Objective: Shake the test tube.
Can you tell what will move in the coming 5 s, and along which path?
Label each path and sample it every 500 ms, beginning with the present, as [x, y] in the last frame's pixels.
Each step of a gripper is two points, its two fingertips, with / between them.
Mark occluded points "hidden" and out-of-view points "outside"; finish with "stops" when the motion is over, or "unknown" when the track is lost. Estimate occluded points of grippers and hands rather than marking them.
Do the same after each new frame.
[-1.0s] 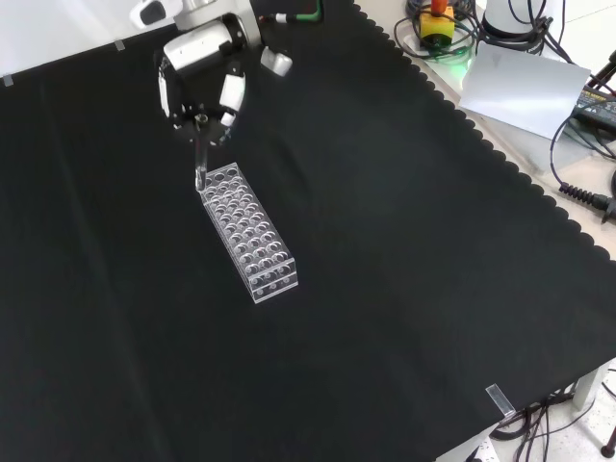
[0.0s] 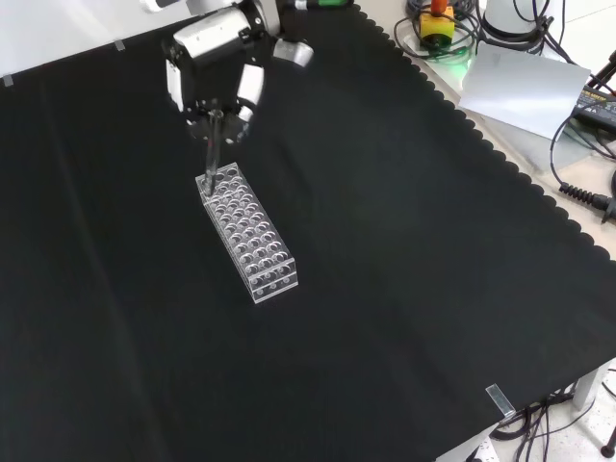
clear test tube: [213, 154] [220, 159] [210, 131] [196, 97] [189, 73] [207, 128] [232, 167] [217, 139] [197, 88] [190, 74] [203, 119]
robot gripper: [208, 129]/[222, 130] [215, 134]/[230, 135] [205, 106]/[220, 107] [191, 72]/[206, 73] [183, 50]/[197, 51] [201, 103]/[216, 104] [227, 142]/[242, 142] [212, 114]/[226, 115] [190, 67]/[205, 68] [184, 53]/[198, 54] [197, 96]/[212, 97]

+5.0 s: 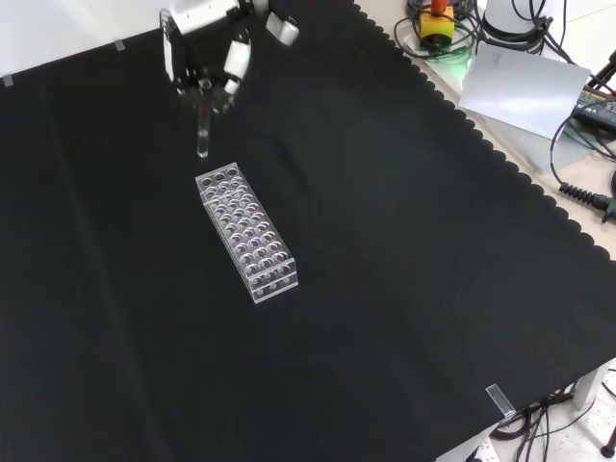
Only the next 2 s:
clear test tube: [203, 119] [227, 165] [213, 142] [194, 100] [179, 66]
robot gripper: [197, 96]/[212, 97] [222, 142]/[237, 142] [208, 119]/[222, 121] [188, 79]/[203, 80] [172, 46]/[187, 47]

